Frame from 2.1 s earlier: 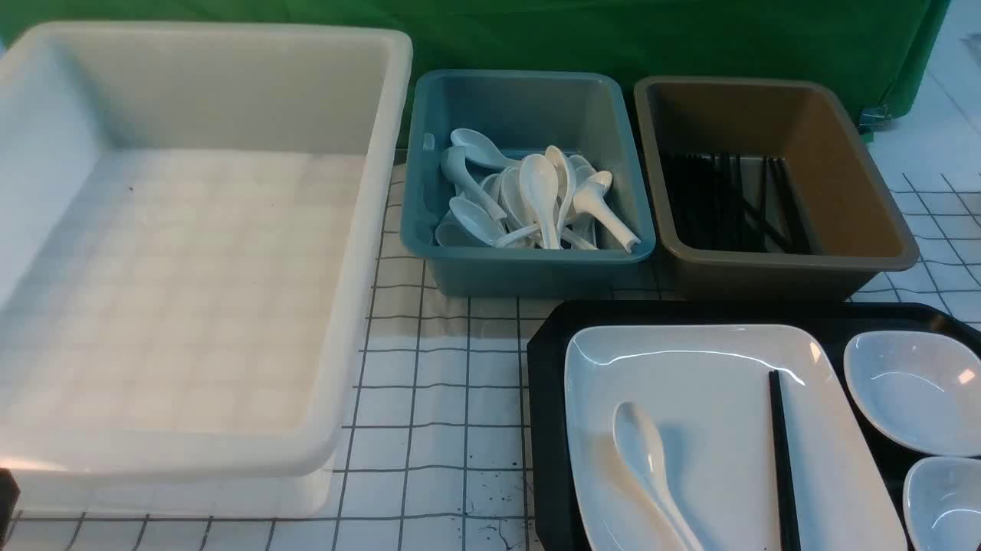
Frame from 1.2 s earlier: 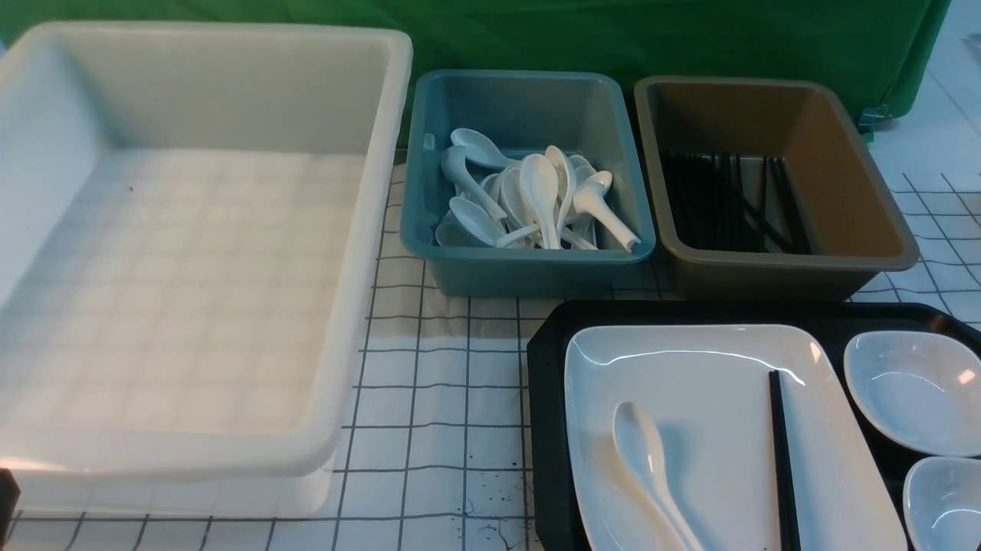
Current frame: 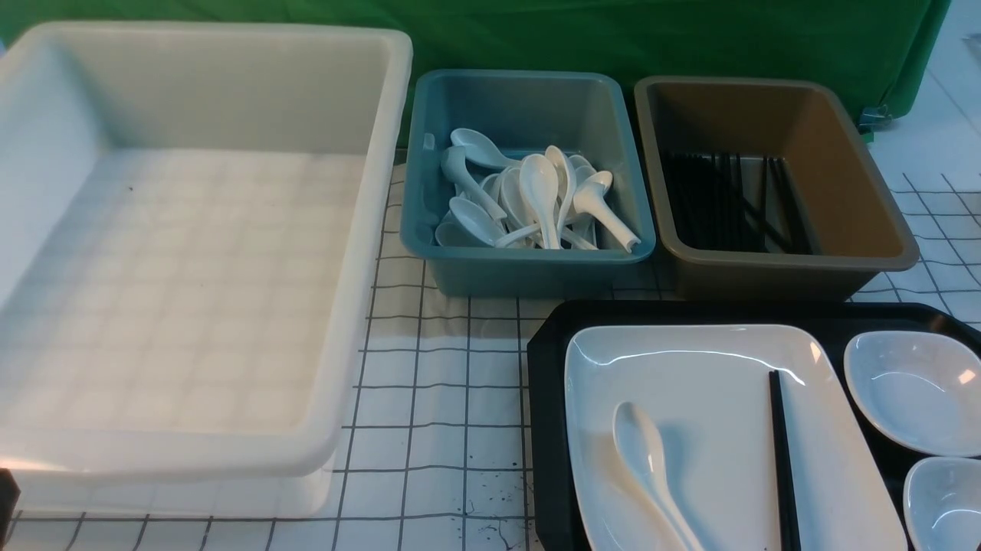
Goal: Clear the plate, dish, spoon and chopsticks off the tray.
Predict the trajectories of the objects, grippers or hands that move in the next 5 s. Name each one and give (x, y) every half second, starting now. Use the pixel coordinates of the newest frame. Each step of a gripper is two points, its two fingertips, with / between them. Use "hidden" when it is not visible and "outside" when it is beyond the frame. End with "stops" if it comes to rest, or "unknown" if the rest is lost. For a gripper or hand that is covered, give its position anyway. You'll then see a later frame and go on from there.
black chopsticks: (785, 465) (785, 465) (785, 465) (785, 465) (785, 465) (785, 465) (785, 465) (785, 465) (806, 460) (896, 342) (936, 212)
robot's right gripper: outside outside outside outside (825, 481)/(850, 481) (774, 448)/(820, 445) (754, 418)/(802, 418) (734, 451)/(780, 451) (763, 485)/(784, 483) (895, 345)/(921, 342) (827, 74)/(852, 69)

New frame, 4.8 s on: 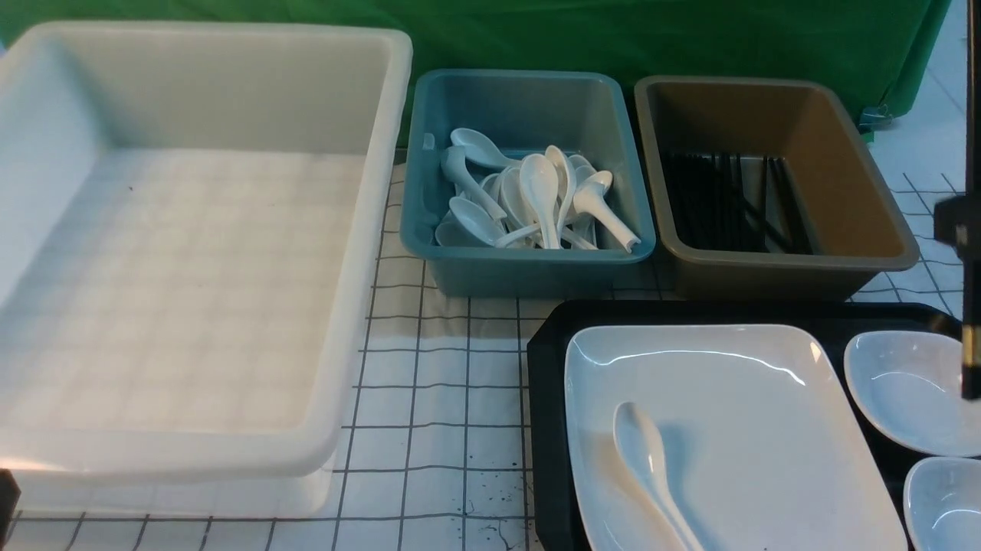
black chopsticks: (972, 214) (894, 210) (816, 207) (754, 204) stops
robot's left gripper: outside outside outside outside outside outside outside outside outside (250, 421)/(251, 421) outside
robot's right gripper: (956, 100)/outside (778, 42)/(799, 41) (699, 94)/(724, 92) (767, 114)/(771, 114) (962, 155)/(967, 154) outside outside outside outside outside outside

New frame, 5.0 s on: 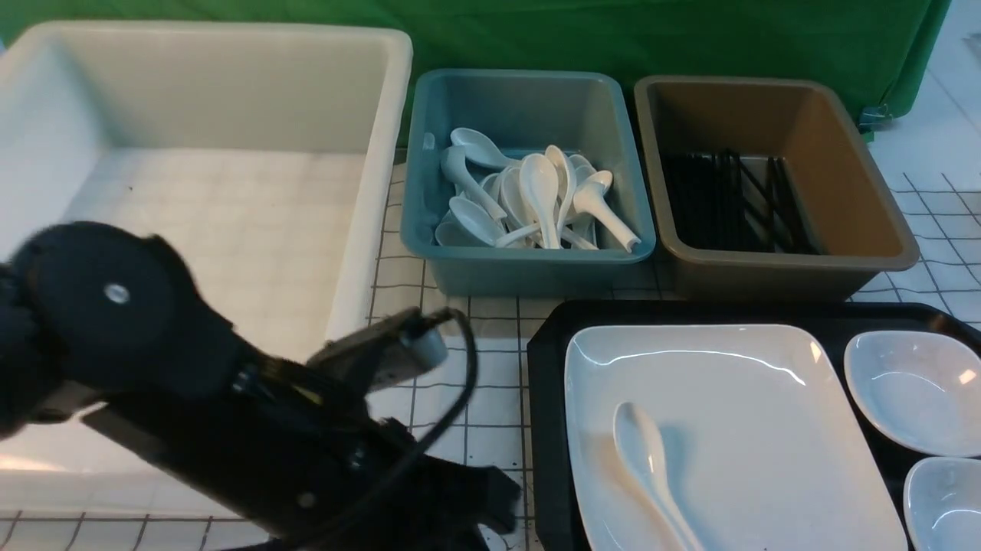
white soup spoon: (651, 471) (651, 471) (651, 471) (649, 473) (638, 481) (630, 487) (641, 490) (651, 491) (623, 442) (542, 225) (496, 130)
robot's left gripper: outside (659, 517)/(680, 517) (644, 530)/(712, 527) (626, 494)/(672, 496) (627, 451)/(668, 458) (626, 484)/(676, 512) (616, 481)/(663, 510) (650, 496)/(666, 506) (679, 409)/(685, 412) (579, 141)/(585, 141) (499, 70)/(504, 68)

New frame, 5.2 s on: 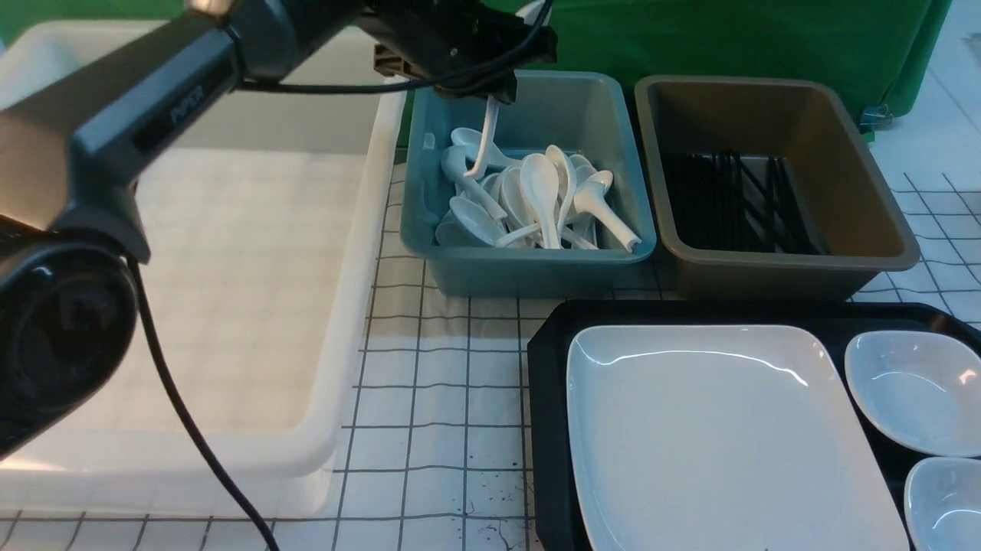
white soup spoon: (487, 126) (507, 197) (507, 197) (507, 197) (507, 197) hidden hidden hidden hidden hidden (507, 197)
robot's left gripper: (500, 89)/(509, 88) (483, 148)/(531, 143) (529, 160)/(533, 160) (530, 388)/(531, 388) outside outside (797, 488)/(866, 476) (921, 388)/(921, 388) (624, 363)/(625, 363) (514, 362)/(514, 362) (457, 411)/(458, 411)
robot's right gripper: outside outside outside outside outside outside outside outside outside outside (874, 544)/(916, 497)

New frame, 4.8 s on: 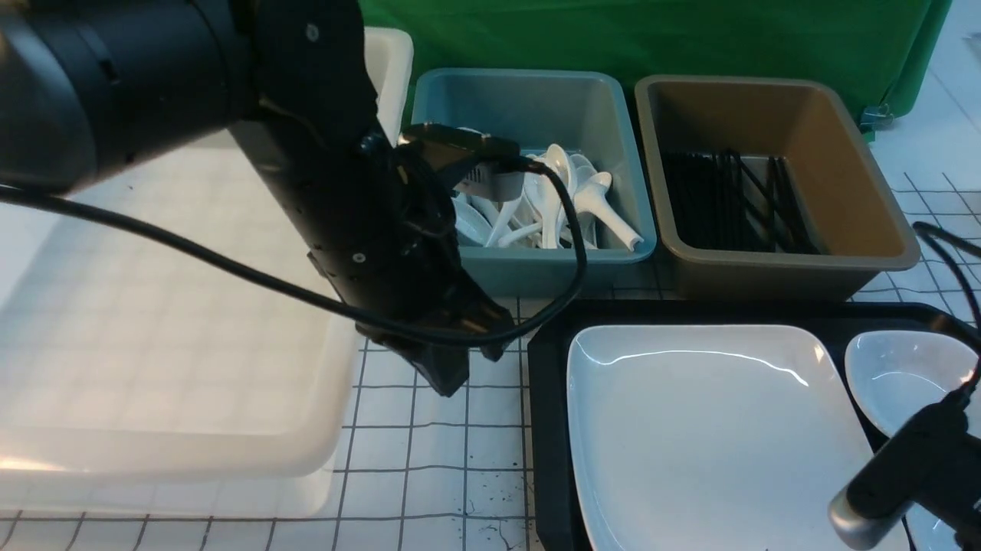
small white dish: (950, 510) hidden hidden hidden (940, 352) (664, 249) (223, 212) (167, 277) (234, 350) (251, 362) (235, 356)
robot's left gripper: (459, 373)/(460, 373) (465, 444)/(466, 445) (468, 446)/(468, 446) (486, 411)/(486, 411) (464, 260)/(464, 260) (136, 98)/(137, 97) (40, 10)/(41, 9) outside outside outside outside
robot's right gripper: (914, 549)/(956, 497) (864, 544)/(900, 506) outside/(900, 526) (920, 514)/(929, 506) (927, 335)/(940, 330) (640, 193)/(650, 186) (201, 94)/(211, 82) (191, 280)/(192, 268) (228, 306)/(228, 273) (221, 245)/(231, 207) (512, 31)/(515, 26)

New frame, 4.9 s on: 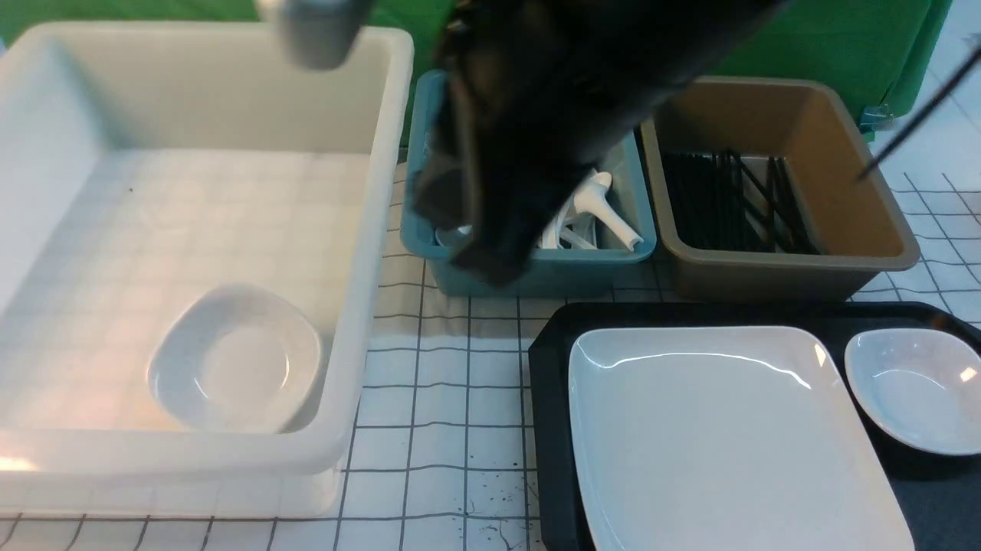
small white dish: (920, 392) (920, 392) (920, 392) (920, 392) (925, 391) (941, 388) (966, 386) (854, 234) (579, 254) (303, 273) (251, 318)
robot's left gripper: outside (46, 62)/(48, 61) (233, 82)/(234, 82) (305, 125)/(308, 124) (303, 127)/(306, 126) (299, 139)/(302, 139) (297, 133)/(300, 132) (291, 67)/(294, 66) outside outside outside
robot's right gripper: (398, 102)/(401, 96) (910, 113)/(913, 110) (928, 346)/(948, 337) (876, 394)/(922, 357) (889, 404)/(918, 370) (888, 389)/(902, 372) (948, 332)/(957, 326) (916, 130)/(927, 126) (425, 61)/(431, 55) (243, 217)/(247, 207) (244, 248)/(258, 221)

